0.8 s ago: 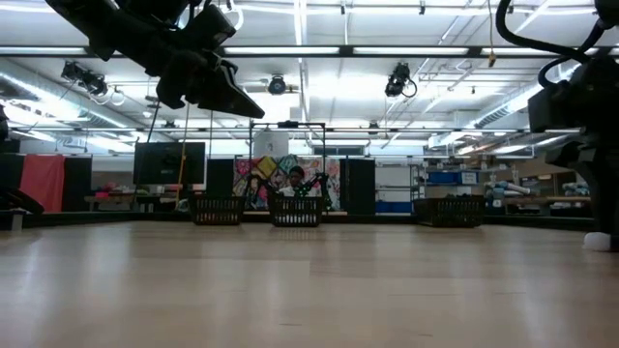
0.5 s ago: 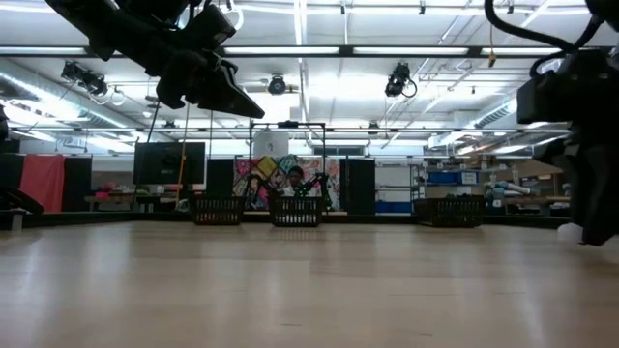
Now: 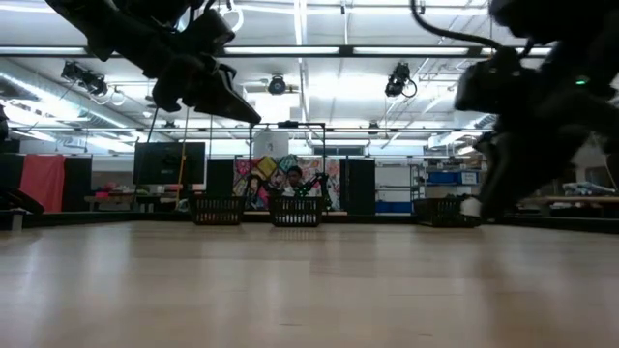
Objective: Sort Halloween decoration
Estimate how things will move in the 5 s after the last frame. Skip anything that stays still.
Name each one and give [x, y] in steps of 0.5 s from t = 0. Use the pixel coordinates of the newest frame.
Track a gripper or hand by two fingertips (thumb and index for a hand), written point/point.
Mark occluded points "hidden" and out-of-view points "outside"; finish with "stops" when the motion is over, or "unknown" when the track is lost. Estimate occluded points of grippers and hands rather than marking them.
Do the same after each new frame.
robot's left gripper: [258, 119]/[258, 119] [253, 127]/[253, 127] [248, 142]/[248, 142] [231, 159]/[231, 159] [232, 158]/[232, 158] [259, 131]/[259, 131] [269, 104]/[269, 104] [249, 15]/[249, 15] [203, 31]/[203, 31] [168, 49]/[168, 49] [154, 74]/[154, 74]
robot's right gripper: [487, 217]/[483, 216] [381, 175]/[381, 175] [324, 155]/[326, 154] [296, 186]/[299, 185] [300, 205]/[303, 205] [290, 185]/[294, 186] [293, 89]/[297, 92] [341, 31]/[343, 41] [399, 42]/[399, 54] [431, 67]/[432, 77] [456, 97]/[457, 106]

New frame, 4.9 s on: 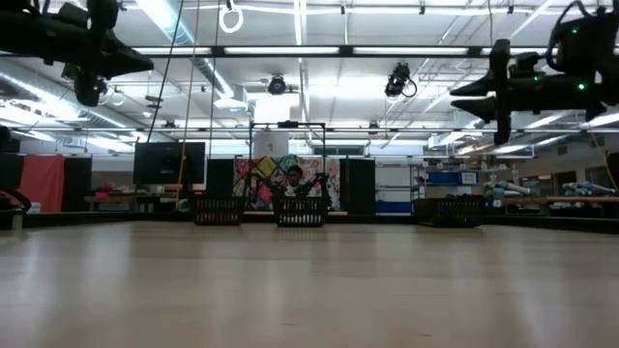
hand on the left: outside outside outside outside [178, 218]/[172, 227] [303, 212]/[300, 220] [373, 200]/[371, 210] [441, 192]/[440, 202] [487, 200]/[483, 208] [499, 208]/[494, 215] outside
hand on the right: outside outside outside outside outside outside outside outside [544, 209]/[550, 214] [593, 221]/[612, 224] [590, 221]/[606, 225]
robot's left gripper: [154, 65]/[154, 65] [163, 114]/[163, 114] [168, 125]/[168, 125] stops
robot's right gripper: [449, 93]/[450, 103] [460, 108]/[462, 117] [459, 134]/[462, 143] [463, 156]/[468, 161] stops

